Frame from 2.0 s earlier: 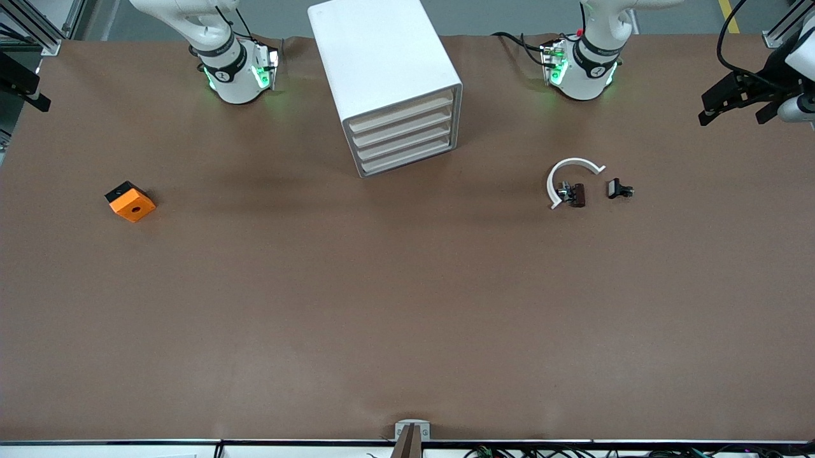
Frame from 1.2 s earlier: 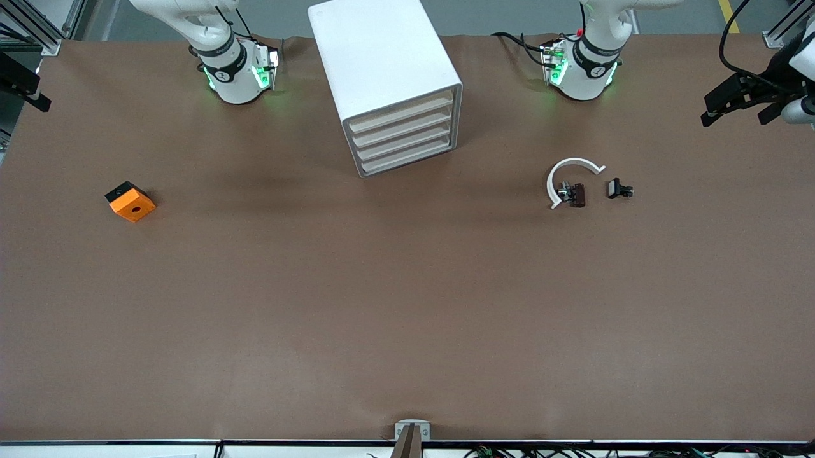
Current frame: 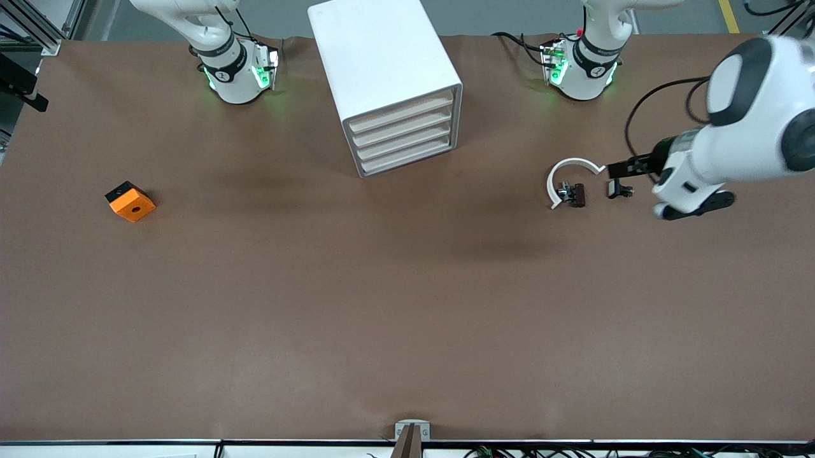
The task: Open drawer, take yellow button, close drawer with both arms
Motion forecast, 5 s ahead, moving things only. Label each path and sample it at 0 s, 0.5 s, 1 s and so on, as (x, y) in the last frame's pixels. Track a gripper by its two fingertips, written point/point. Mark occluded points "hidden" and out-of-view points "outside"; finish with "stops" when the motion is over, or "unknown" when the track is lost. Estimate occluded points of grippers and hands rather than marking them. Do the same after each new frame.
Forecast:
white drawer: (387, 69) (387, 69) (387, 69) (387, 69) (387, 69) (387, 69) (387, 69) (387, 69) (387, 69) (394, 87) (404, 113)
robot's left gripper: (612, 170)/(653, 160) (547, 182)/(583, 164) (503, 191)/(528, 163) (474, 185)/(489, 153) (456, 169)/(461, 139) (444, 141)/(445, 116) (436, 117)/(437, 102) (434, 102)/(435, 91) (433, 94)/(433, 92) (435, 104)/(436, 101) (448, 131)/(448, 128)
robot's right gripper: outside/(45, 109) outside/(43, 109) outside/(41, 109) outside/(41, 109) outside/(33, 109) outside/(28, 109) outside/(25, 113) outside/(44, 137) (16, 172)/(65, 176) (45, 173)/(89, 183) (93, 170)/(130, 189)

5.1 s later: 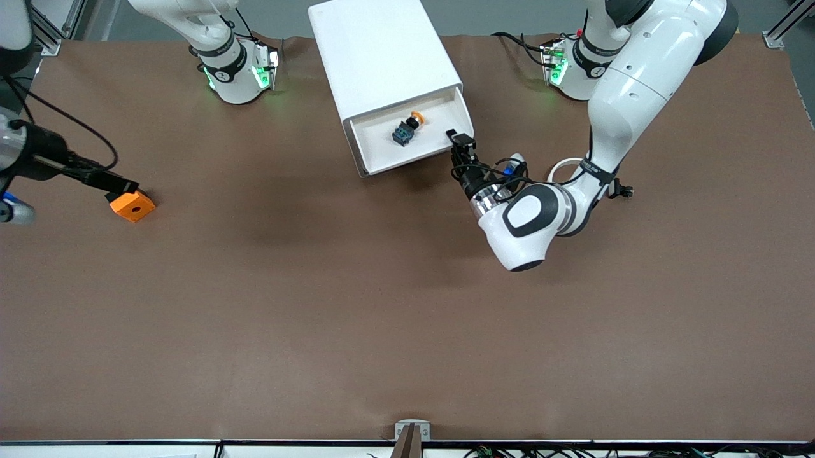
yellow button with dark body: (407, 129) (412, 141) (414, 146) (414, 146) (414, 146) (414, 146) (414, 146) (414, 146) (403, 150) (391, 153) (341, 161)
robot's left gripper: (449, 133)/(449, 131) (455, 147)/(455, 143) (459, 154)/(460, 146) (460, 167)/(466, 142) (465, 173)/(480, 145) (478, 192)/(497, 161) (490, 219)/(512, 187) (490, 234)/(516, 205) (474, 239)/(501, 212) (463, 232)/(491, 208) (459, 224)/(487, 201)
robot's right gripper: (102, 169)/(138, 188) (193, 141)/(231, 163) (289, 130)/(327, 150) (346, 129)/(381, 150) (373, 146)/(405, 166) (384, 140)/(416, 160) (389, 142)/(420, 163) (392, 144)/(421, 164) (403, 146)/(417, 157) (399, 153)/(412, 163) (330, 164)/(347, 174)

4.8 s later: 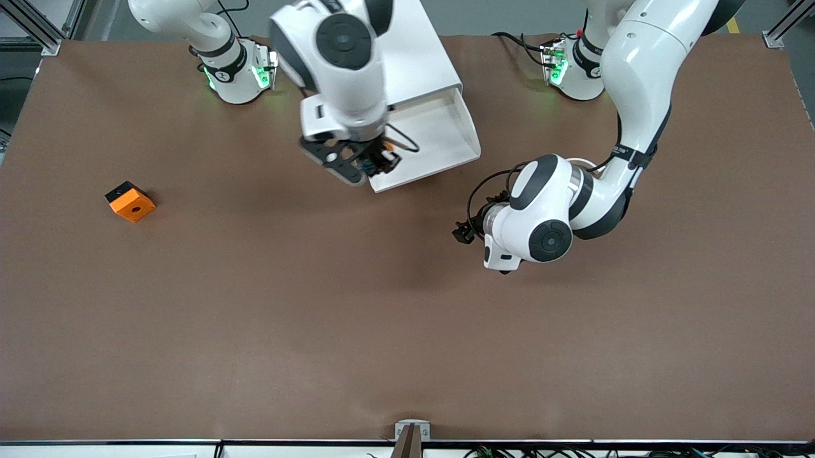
white drawer: (410, 131) (410, 131) (410, 130) (405, 120) (398, 100) (392, 83) (388, 73) stops
yellow button with dark body: (383, 155) (250, 174) (147, 199) (110, 228) (115, 255) (120, 266) (127, 275) (134, 280) stops
robot's left gripper: (459, 225)/(487, 202) (450, 215)/(480, 194) (441, 193)/(472, 175) (424, 172)/(458, 158) (410, 151)/(444, 140) (401, 138)/(435, 129) (395, 128)/(430, 121) (395, 128)/(430, 121) (396, 129)/(430, 122) (412, 153)/(446, 142) (442, 183)/(475, 167)
robot's right gripper: (364, 159)/(379, 169) (237, 181)/(255, 189) (137, 209)/(155, 212) (101, 236)/(117, 237) (107, 263)/(122, 265) (112, 275)/(127, 276) (119, 283)/(133, 285) (128, 288)/(142, 289) (121, 290)/(149, 293) (95, 270)/(132, 271) (54, 218)/(94, 220)

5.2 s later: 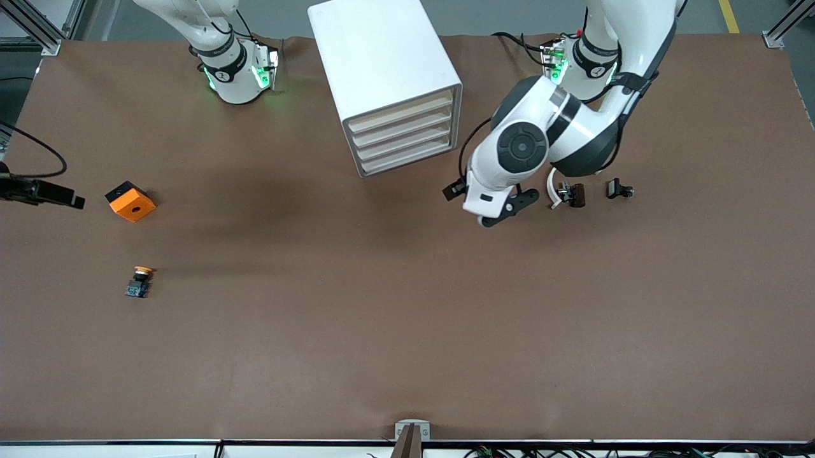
robot's left gripper: (455, 192)/(488, 173) (473, 191)/(505, 170) (491, 188)/(525, 170) (535, 183)/(575, 170) (564, 173)/(606, 163) (598, 157)/(641, 148) (626, 162)/(669, 154) (653, 179)/(696, 172) (682, 172)/(731, 166) (698, 145)/(751, 140) (696, 144)/(749, 139)
robot's right gripper: (40, 200)/(81, 203) (28, 182)/(69, 189) (31, 184)/(72, 192) (13, 163)/(56, 172) outside/(33, 137) outside/(40, 140) outside/(38, 139) outside/(36, 135) outside/(38, 130) outside/(36, 121) outside/(37, 116)

